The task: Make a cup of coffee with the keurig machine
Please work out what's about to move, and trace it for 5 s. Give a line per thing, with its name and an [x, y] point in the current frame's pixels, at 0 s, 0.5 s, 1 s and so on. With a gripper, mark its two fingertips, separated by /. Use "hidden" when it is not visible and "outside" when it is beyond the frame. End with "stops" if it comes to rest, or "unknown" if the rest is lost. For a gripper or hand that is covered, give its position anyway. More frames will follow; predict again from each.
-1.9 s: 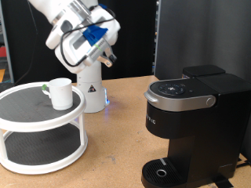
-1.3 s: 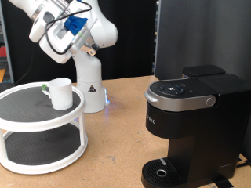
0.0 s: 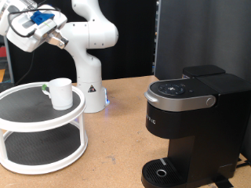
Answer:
white robot gripper: [64, 46]/[67, 43] [62, 47]/[65, 45] [50, 47]/[52, 44] [38, 41]/[41, 39] [37, 46]/[40, 44] [39, 55]/[42, 53] [39, 67]/[43, 63] [38, 75]/[44, 71] [38, 83]/[48, 75] [38, 91]/[51, 79] [40, 91]/[51, 81]

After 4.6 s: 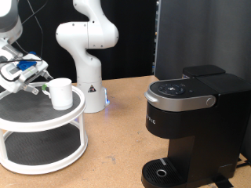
white mug with green-marked handle: [60, 94] [60, 92] [61, 91] [61, 87] [60, 77] [70, 77] [90, 85] [116, 86] [131, 86] [131, 94] [129, 109]
white robot gripper: [38, 92]/[52, 80] [41, 91]/[51, 81] [44, 89]/[49, 83] [45, 85]/[48, 82] [44, 75]/[46, 71] [54, 76]/[56, 71] [74, 83]/[76, 78] [99, 84]/[101, 80] [114, 84]/[116, 79] [114, 92]/[116, 87] [113, 106]/[115, 101]

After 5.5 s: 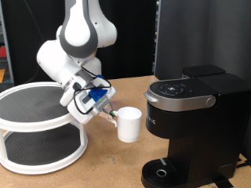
white mug with green-marked handle: [128, 124] [134, 136] [141, 143] [148, 147] [154, 150] [159, 154] [159, 157] [157, 164] stops
white robot gripper: [112, 119]/[114, 115] [118, 130]/[121, 126] [126, 137]/[128, 133] [132, 141]/[134, 137] [137, 144]/[139, 140] [142, 147]/[144, 143] [142, 151]/[145, 145] [141, 155]/[146, 144] [135, 150]/[144, 132] [126, 133]/[135, 114] [125, 115]/[132, 97]

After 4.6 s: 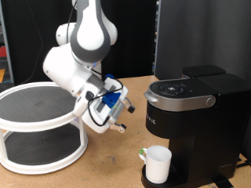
white robot gripper: [124, 129]/[133, 111] [125, 111]/[132, 93] [126, 94]/[132, 76] [127, 77]/[132, 62] [127, 60]/[132, 48] [134, 48]/[134, 41] [146, 46]/[135, 44] [150, 48]/[132, 48] [162, 43]/[145, 44] [170, 40]/[156, 39] [178, 36]/[159, 31]

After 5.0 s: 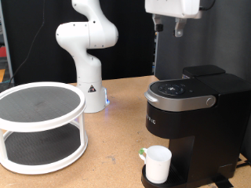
white robot gripper: [178, 36]/[159, 31] [184, 37]/[165, 32] [190, 39]/[171, 33] [187, 59]/[168, 51] [181, 77]/[166, 70] [175, 83]/[169, 81] [173, 86]/[168, 83] [172, 88]/[167, 86] [171, 90]/[166, 88] stops

